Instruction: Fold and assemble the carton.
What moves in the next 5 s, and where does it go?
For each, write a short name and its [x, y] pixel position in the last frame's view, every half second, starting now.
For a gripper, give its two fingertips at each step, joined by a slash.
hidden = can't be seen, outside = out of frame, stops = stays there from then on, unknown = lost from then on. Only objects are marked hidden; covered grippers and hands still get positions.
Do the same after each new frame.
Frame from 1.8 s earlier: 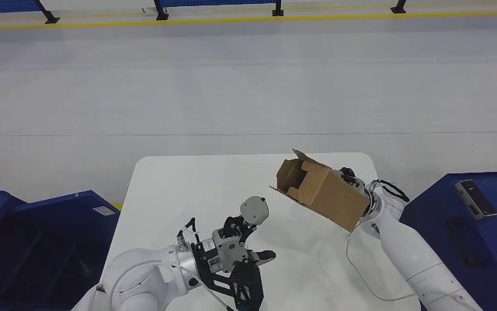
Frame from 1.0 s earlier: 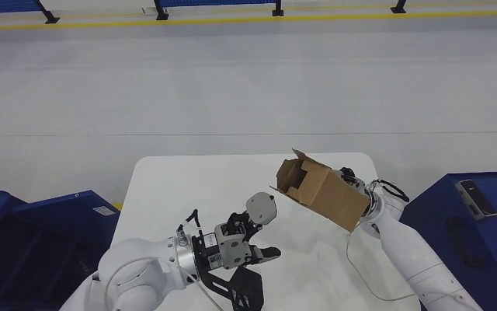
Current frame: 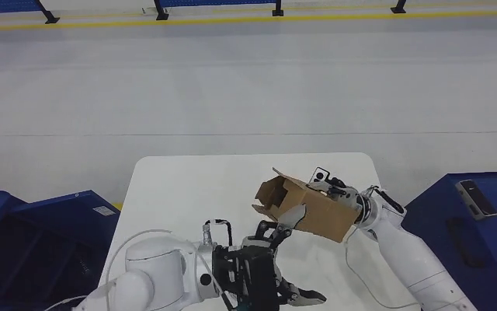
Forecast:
brown cardboard carton: [308, 207] [314, 215] [317, 216] [322, 204] [322, 199] [319, 198] [316, 203] [315, 213] [317, 223] stops
robot's left gripper: [311, 210]/[325, 308] [294, 198]/[309, 285] [278, 195]/[295, 277] [269, 184]/[291, 270] [295, 212]/[302, 293] [302, 206]/[311, 287] [310, 206]/[318, 288] [288, 183]/[298, 262] [294, 197]/[291, 278] [296, 204]/[288, 286] [301, 218]/[292, 301]
robot's right gripper: [306, 185]/[305, 186] [313, 196]/[313, 197] [319, 194]/[319, 195] [325, 185]/[325, 185] [329, 170]/[328, 171] [318, 178]/[318, 179] [314, 185]/[314, 185] [311, 189]/[310, 190] [310, 200]/[310, 200] stops

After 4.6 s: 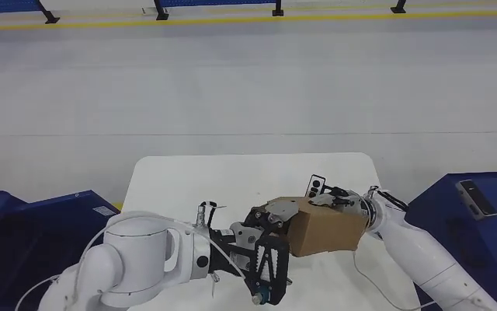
robot's left gripper: [297, 206]/[289, 288] [303, 218]/[295, 301] [301, 198]/[297, 282] [287, 182]/[285, 265] [289, 209]/[284, 244] [296, 211]/[291, 245] [283, 213]/[277, 241] [291, 216]/[285, 243] [301, 220]/[295, 245] [304, 223]/[300, 246] [300, 207]/[296, 234]

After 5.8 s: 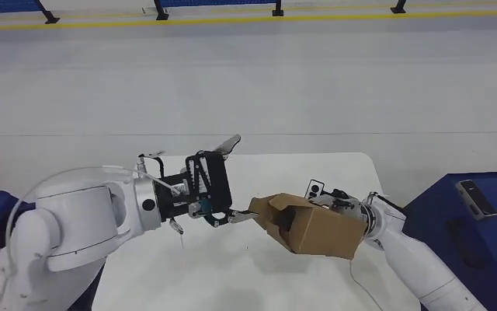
brown cardboard carton: [310, 227] [308, 231] [311, 234] [311, 235] [311, 233] [312, 231] [313, 233] [313, 235] stops
robot's left gripper: [243, 140]/[258, 221] [229, 146]/[252, 216] [251, 150]/[271, 227] [269, 156]/[288, 235] [279, 159]/[296, 235] [283, 164]/[300, 239] [265, 166]/[283, 235] [259, 162]/[277, 232] [225, 185]/[244, 225] [250, 192]/[270, 236] [262, 196]/[284, 240]
robot's right gripper: [310, 201]/[309, 202] [306, 206]/[306, 207] [303, 210]/[302, 210] [300, 211]/[300, 212] [302, 208]/[302, 209] [303, 205]/[303, 206] [302, 206]/[302, 207] [299, 208]/[299, 209] [307, 212]/[307, 213] [305, 214]/[305, 214] [303, 213]/[303, 214]

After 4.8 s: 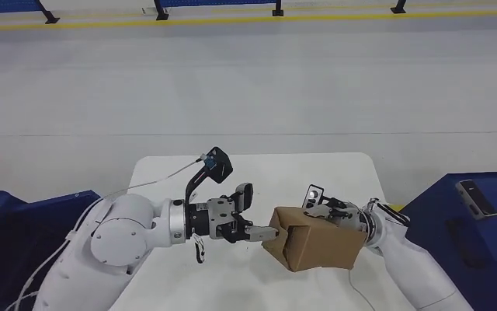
brown cardboard carton: [314, 239] [314, 238] [314, 237] [309, 234] [299, 227] [290, 225] [282, 231] [282, 231] [266, 233] stops
robot's left gripper: [257, 194]/[278, 238] [268, 197]/[291, 239] [270, 194]/[295, 236] [253, 177]/[277, 232] [224, 169]/[245, 194] [214, 183]/[224, 195] stops
robot's right gripper: [304, 213]/[304, 214] [303, 213]/[302, 214] [304, 213]/[304, 213] [305, 210]/[305, 211] [281, 198]/[281, 199] [280, 204]/[280, 205] [276, 215]/[276, 215] [287, 220]/[287, 220] [274, 217]/[273, 236] [265, 200]/[260, 227] [297, 187]/[295, 216]

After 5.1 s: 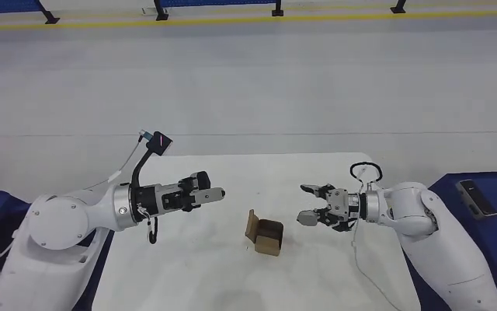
robot's left gripper: [214, 183]/[224, 195] [214, 183]/[224, 195] [214, 183]/[224, 195] [210, 178]/[225, 183] [211, 216]/[243, 211] [215, 232]/[248, 226] [231, 260]/[273, 260] [245, 254]/[282, 247] [242, 251]/[278, 241] stops
robot's right gripper: [302, 185]/[298, 221] [316, 164]/[306, 211] [341, 162]/[326, 203] [349, 158]/[331, 197] [345, 172]/[351, 189] [340, 173]/[353, 191] [319, 180]/[342, 189] [308, 184]/[337, 172] [296, 191]/[326, 165] [282, 208]/[303, 182] [274, 223]/[291, 193]

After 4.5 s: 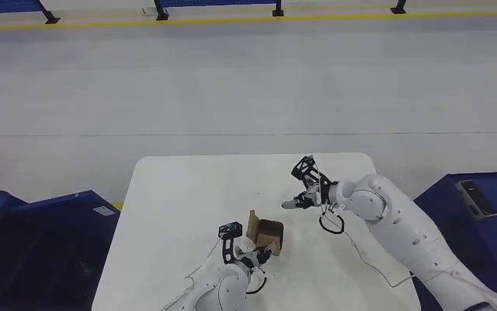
robot's left gripper: [243, 252]/[280, 243] [242, 250]/[278, 241] [237, 249]/[274, 238] [236, 248]/[274, 238] [238, 248]/[275, 239] [238, 249]/[276, 240] [238, 251]/[276, 241] [244, 245]/[281, 238] [240, 237]/[276, 232] [205, 229]/[236, 207] [224, 240]/[260, 224]
robot's right gripper: [282, 208]/[303, 182] [274, 223]/[291, 193] [271, 230]/[288, 199] [269, 231]/[286, 199] [270, 232]/[287, 199] [272, 233]/[289, 200] [271, 234]/[288, 202] [269, 231]/[286, 199] [273, 224]/[292, 198] [298, 224]/[307, 220] [289, 225]/[297, 225]

